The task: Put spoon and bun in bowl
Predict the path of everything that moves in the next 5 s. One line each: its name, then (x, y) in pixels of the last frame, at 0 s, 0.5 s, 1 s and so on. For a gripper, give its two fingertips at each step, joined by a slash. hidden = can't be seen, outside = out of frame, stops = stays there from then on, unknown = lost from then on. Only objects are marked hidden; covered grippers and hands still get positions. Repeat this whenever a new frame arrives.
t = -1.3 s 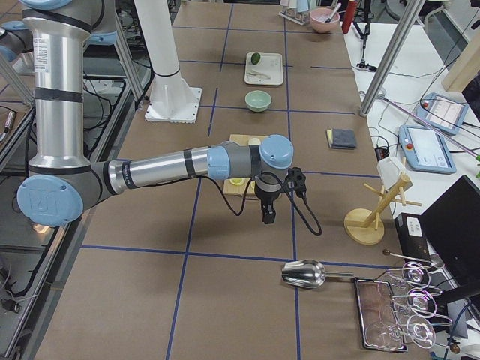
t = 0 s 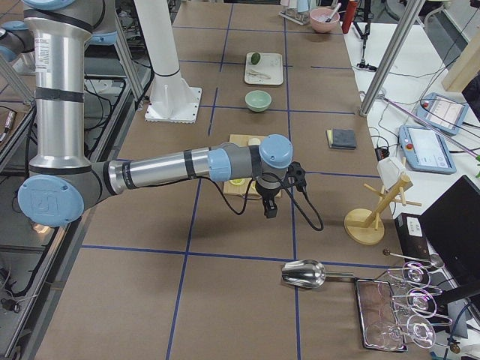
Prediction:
white spoon: (259, 74) (259, 74) (259, 74) (259, 74) (259, 74) (259, 74) (259, 74) (260, 75) (264, 76) (265, 84) (267, 92)
robot's left gripper: outside (270, 14)/(264, 18) (269, 43)/(263, 46) (269, 59)/(264, 64) (265, 68)/(259, 74) (264, 71)/(259, 76) (263, 72)/(260, 76) (263, 75)/(262, 76) (267, 77)/(266, 78) (268, 84)/(267, 84) (269, 94)/(268, 95)
robot's right gripper: (261, 189)/(267, 213) (262, 181)/(269, 203) (266, 168)/(271, 190) (267, 165)/(272, 187) (267, 166)/(272, 188) (267, 165)/(272, 187) (267, 166)/(272, 188) (267, 166)/(272, 188) (267, 165)/(272, 187) (267, 162)/(272, 184) (266, 146)/(270, 167)

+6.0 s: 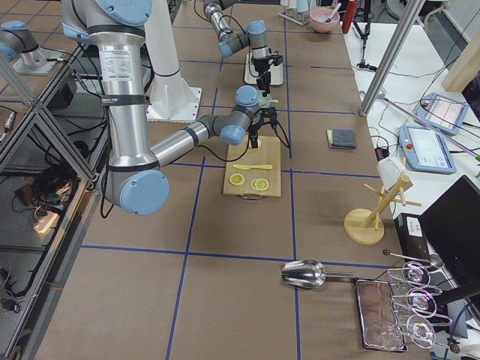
white bun: (255, 143) (255, 143) (255, 143) (256, 141) (258, 137) (259, 132) (259, 107) (257, 96) (255, 97) (255, 101) (256, 103)
robot's left gripper: (267, 95)/(265, 97) (276, 79)/(270, 84) (277, 76)/(271, 81) (276, 76)/(271, 81) (276, 76)/(271, 81) (277, 73)/(271, 78) (283, 54)/(277, 59) (285, 46)/(278, 52) (285, 46)/(278, 52) (285, 46)/(278, 52) (288, 36)/(280, 44)
robot's right gripper: (254, 129)/(256, 146) (251, 126)/(252, 140) (249, 134)/(250, 147) (249, 139)/(250, 148) (252, 140)/(252, 146) (255, 133)/(255, 134) (256, 106)/(256, 107) (252, 95)/(252, 96) (251, 95)/(251, 96) (254, 87)/(253, 98) (263, 100)/(262, 115)

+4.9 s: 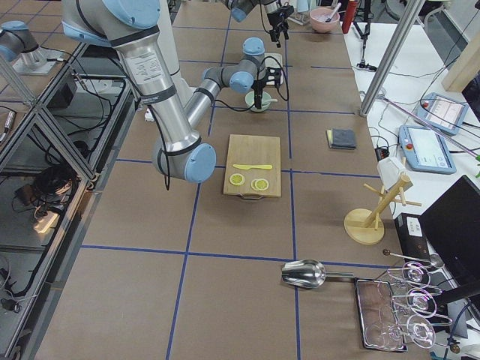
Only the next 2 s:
robot's left gripper: (287, 40)/(279, 47) (293, 19)/(284, 26) outside/(287, 6) outside outside
robot's right gripper: (261, 94)/(260, 109) (274, 126)/(277, 143) (278, 161)/(283, 181) (269, 196)/(276, 218) (271, 198)/(278, 221)

